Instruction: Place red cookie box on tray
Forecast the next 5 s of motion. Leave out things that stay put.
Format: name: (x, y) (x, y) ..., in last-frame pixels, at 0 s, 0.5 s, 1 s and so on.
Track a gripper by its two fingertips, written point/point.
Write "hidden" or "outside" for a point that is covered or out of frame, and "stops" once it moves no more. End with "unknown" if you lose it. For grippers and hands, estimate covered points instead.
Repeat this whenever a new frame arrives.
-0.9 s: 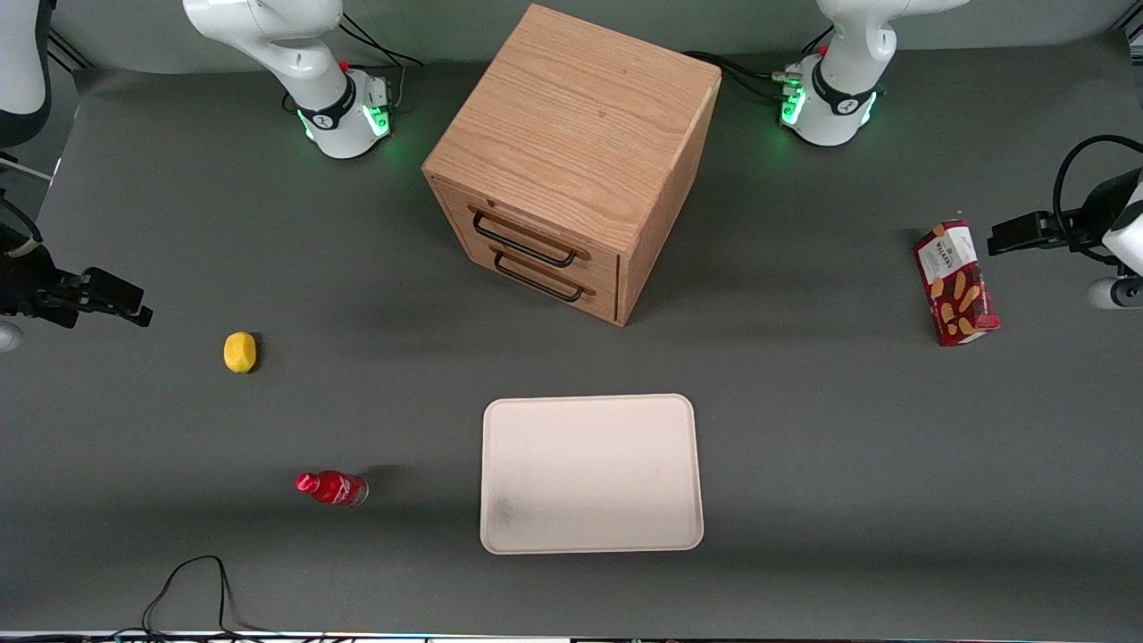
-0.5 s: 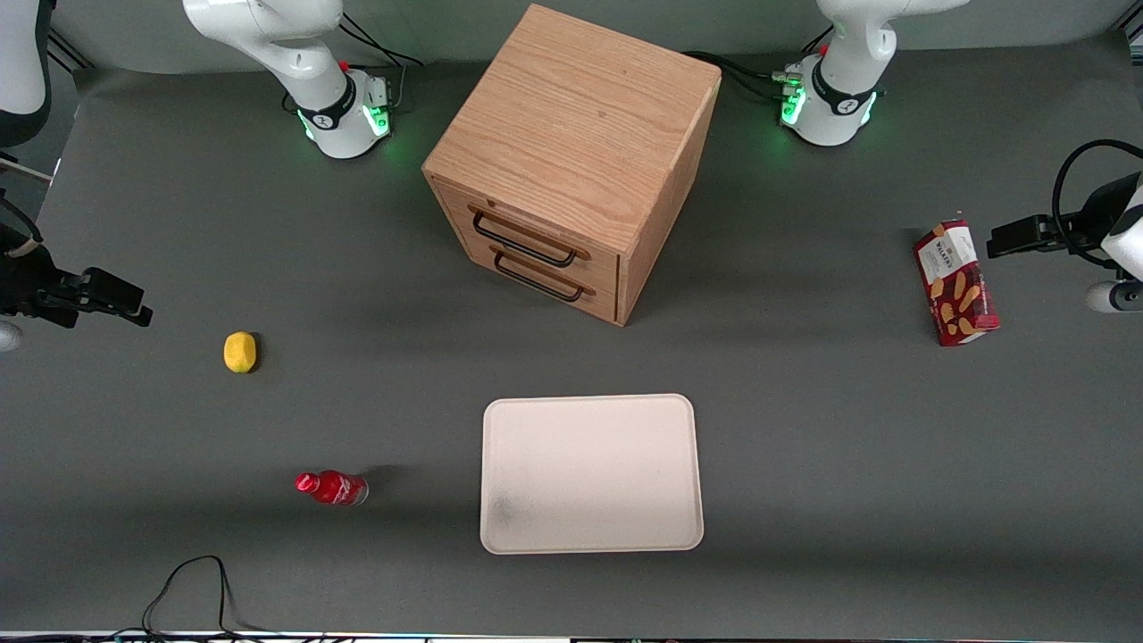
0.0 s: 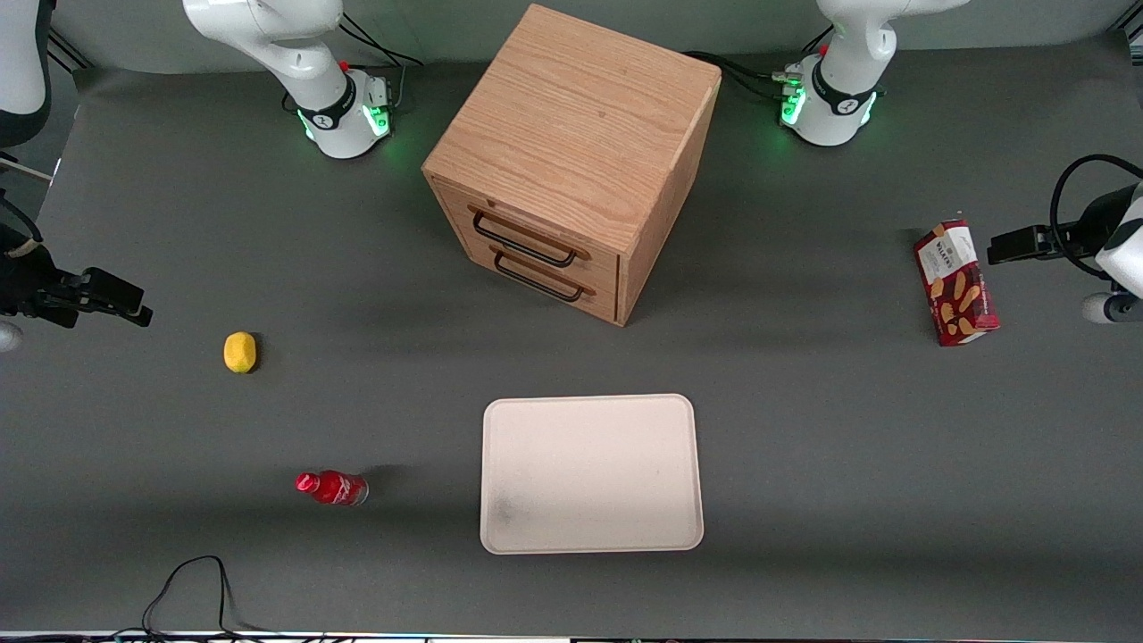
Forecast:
red cookie box: (955, 282) (955, 282) (955, 282) (955, 282) (955, 282) (955, 282) (955, 282) (956, 282) (957, 282) (992, 271) (1088, 215)
gripper: (992, 257)/(1066, 253) (1053, 260)/(1132, 256) (1136, 232)/outside (1111, 219)/outside (1032, 234)/(1095, 236) (987, 258)/(1042, 259) (950, 269)/(1000, 269) (938, 280)/(981, 279) (952, 282)/(959, 282) (984, 273)/(986, 273) (1088, 216)/(1092, 216)

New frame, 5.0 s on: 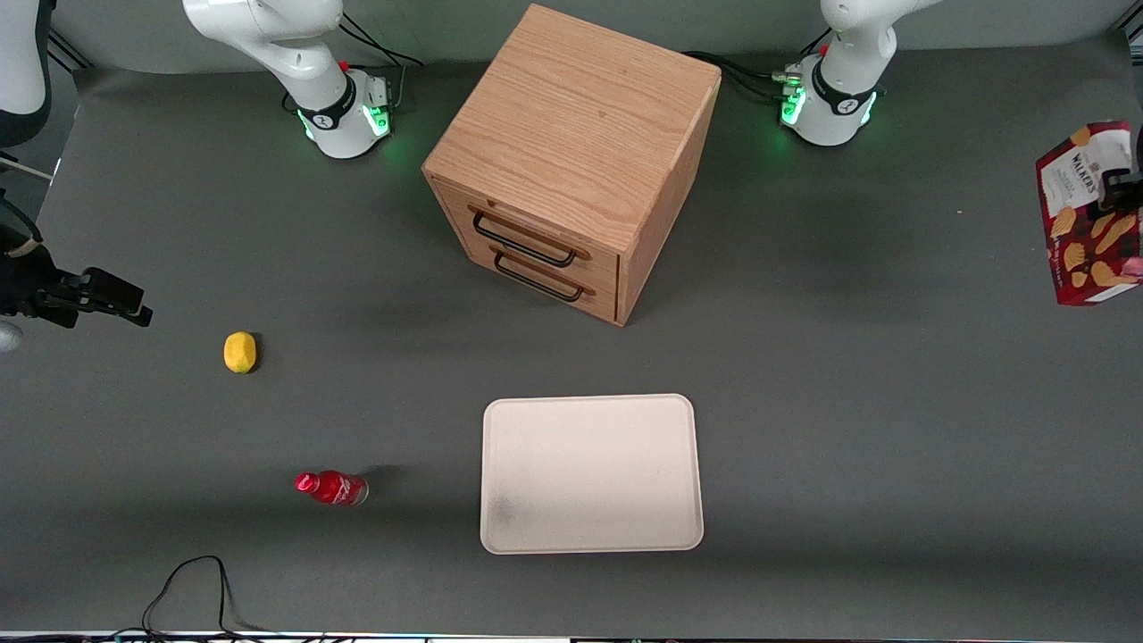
red cookie box: (1093, 213) (1070, 247) (914, 362) (768, 459) (706, 471) (686, 470) stops
gripper: (1090, 214)/(1094, 214) (1066, 246)/(1070, 246) (871, 365)/(874, 364) (762, 458)/(765, 457) (701, 469)/(704, 468) (682, 469)/(685, 468) (675, 469)/(684, 468) (668, 470)/(715, 463) (730, 446)/(786, 440) (881, 359)/(947, 360) (966, 278)/(1039, 274)

